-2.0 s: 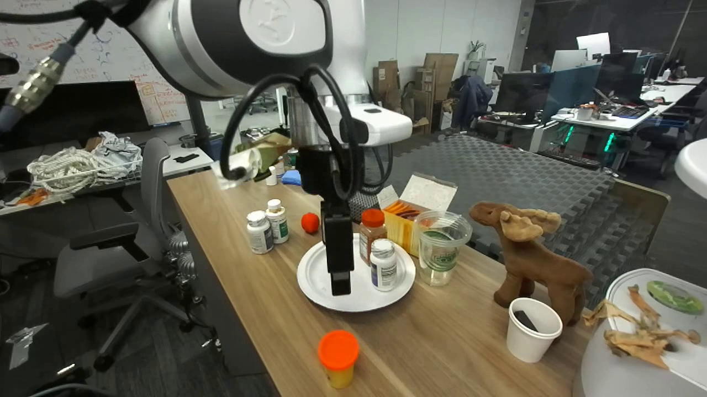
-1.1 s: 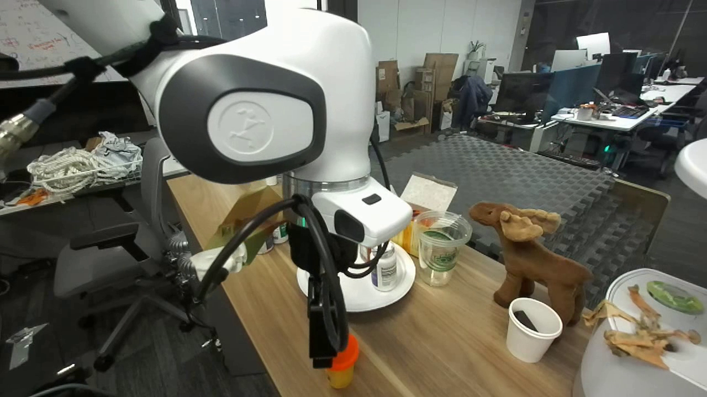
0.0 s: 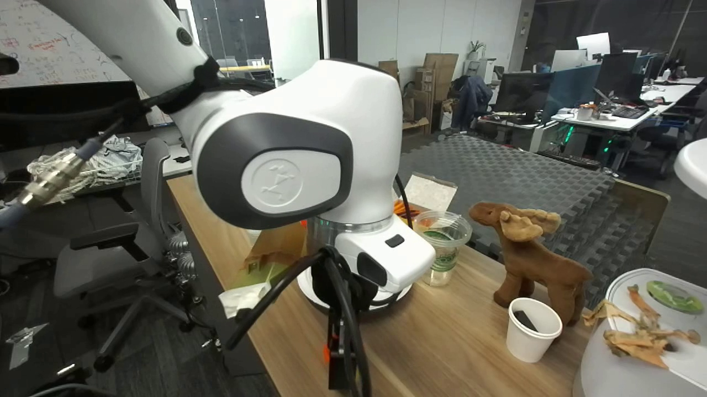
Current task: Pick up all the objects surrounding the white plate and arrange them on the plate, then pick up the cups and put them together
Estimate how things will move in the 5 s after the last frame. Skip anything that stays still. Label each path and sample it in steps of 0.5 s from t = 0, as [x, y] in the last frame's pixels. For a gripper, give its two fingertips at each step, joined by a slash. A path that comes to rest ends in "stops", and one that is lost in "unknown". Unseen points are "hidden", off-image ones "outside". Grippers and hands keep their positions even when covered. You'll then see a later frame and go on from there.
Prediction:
yellow tub with orange lid: [344, 360] [348, 331] [345, 288] [350, 273] [352, 277] [353, 281] stops
gripper: [340, 384]/[340, 352] [345, 354]/[346, 325] [342, 302]/[342, 280] [347, 288]/[347, 270] [347, 297]/[346, 279] [352, 297]/[350, 279] [362, 296]/[359, 263] [369, 278]/[363, 244] [338, 213]/[327, 192] [296, 191]/[282, 178] [284, 195]/[267, 182]

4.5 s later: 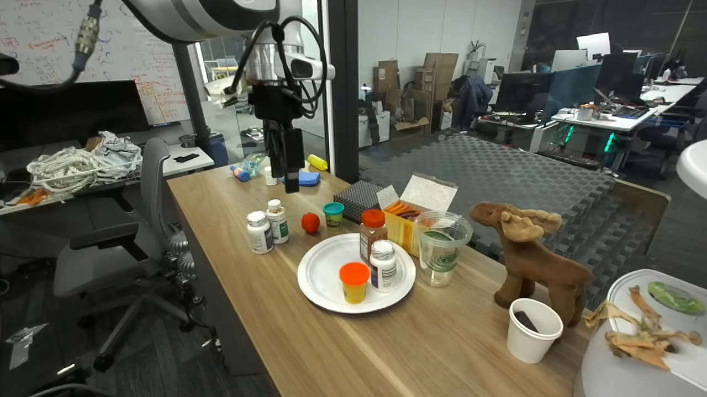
white bottle with green label: [277, 222] [277, 222] [277, 222] [277, 222] [277, 222] [277, 222] [277, 222] [282, 213] [298, 207] [312, 219] [319, 237]
gripper: [294, 191]/[280, 178] [283, 195]/[266, 182] [272, 199]/[252, 185] [270, 202]/[250, 187] [275, 204]/[254, 189] [287, 207]/[266, 194] [283, 211]/[274, 205] [283, 205]/[276, 200] [305, 187]/[300, 181] [308, 215]/[306, 208] [316, 226]/[317, 219]

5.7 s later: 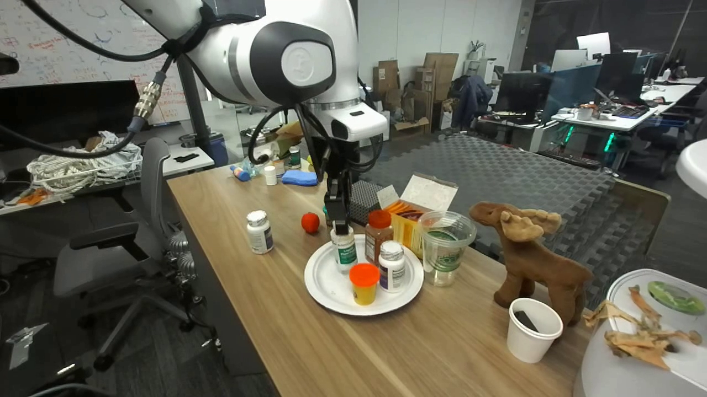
white bottle with green label: [345, 249] [354, 253] [357, 253] stops
white bottle with dark label: [260, 233] [260, 233] [260, 233] [260, 233] [260, 233] [260, 233] [260, 233] [261, 233] [281, 226] [320, 222] [336, 227]
gripper: [344, 234]/[346, 225] [355, 243]/[357, 234] [355, 246]/[359, 231] [329, 225]/[334, 200] [274, 199]/[273, 180] [261, 225]/[256, 205] [260, 232]/[255, 216] [262, 229]/[258, 219] [278, 222]/[276, 212] [319, 220]/[319, 207] [339, 226]/[340, 214]

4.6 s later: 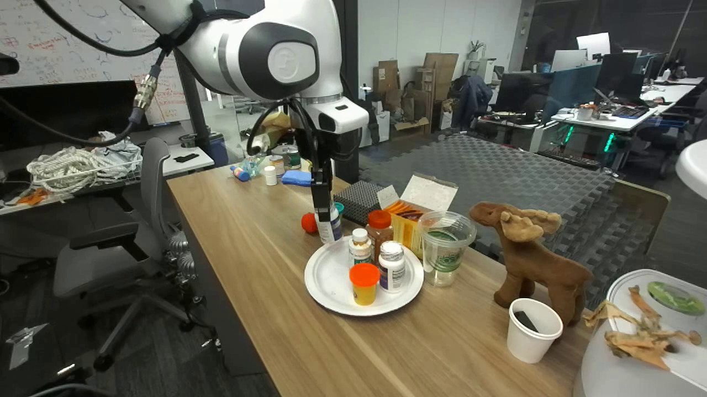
white bottle with dark label: [328, 222] [338, 228] [344, 233] [345, 237] [349, 241] stops
green tub with teal lid: [334, 215] [334, 215] [334, 215] [334, 215] [334, 215] [334, 215] [334, 215] [334, 215] [334, 215] [331, 211] [316, 199]
gripper: [325, 220]/[326, 208] [340, 228]/[341, 215] [342, 228]/[343, 216] [341, 236]/[343, 225] [343, 239]/[344, 224] [336, 209]/[336, 190] [334, 198]/[320, 184] [348, 211]/[324, 201] [352, 215]/[328, 208] [345, 218]/[331, 214] [331, 201]/[318, 196]

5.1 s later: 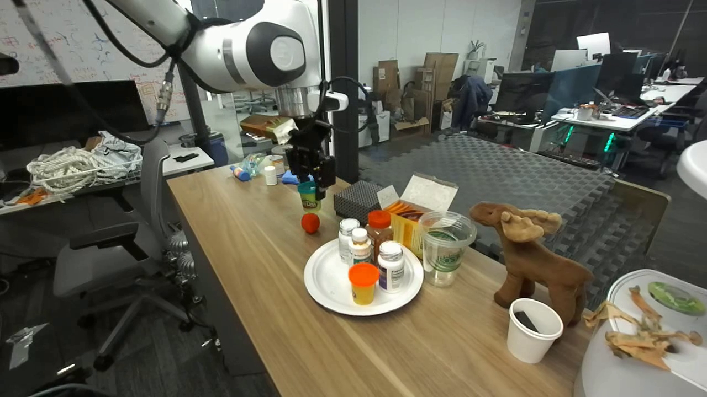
green tub with teal lid: [309, 196] [283, 226] [306, 257] [318, 262] [329, 269] [334, 275] stops
gripper: [322, 201]/[310, 195] [295, 233]/[287, 223] [313, 269]/[312, 252] [327, 277]/[329, 258] [332, 279]/[336, 261] [337, 289]/[341, 270] [337, 288]/[341, 255] [336, 272]/[339, 240] [309, 216]/[304, 193] [294, 186]/[275, 176] [327, 214]/[297, 209]

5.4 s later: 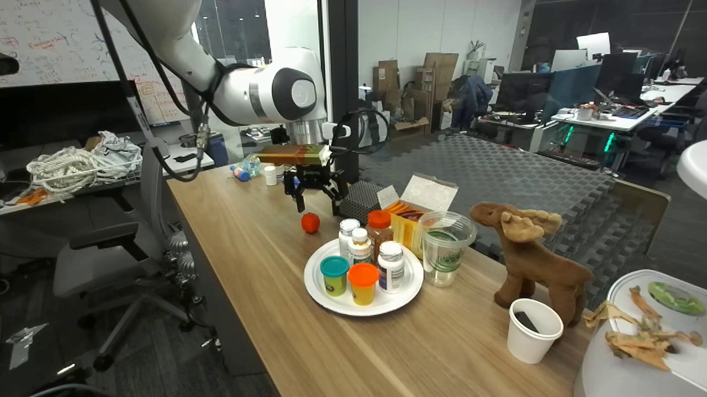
red toy strawberry: [310, 223] [308, 223] [305, 223] [302, 220] [296, 212] [296, 228] [300, 250] [315, 252] [334, 257] stops
gripper: [336, 214]/[304, 211] [331, 217]/[298, 215] [322, 223]/[291, 220] [312, 229]/[295, 227] [307, 216]/[292, 214] [293, 241]/[284, 234] [299, 260]/[298, 249] [312, 260]/[314, 248] [314, 255]/[319, 233] [299, 230]/[299, 211] [258, 204]/[242, 190]

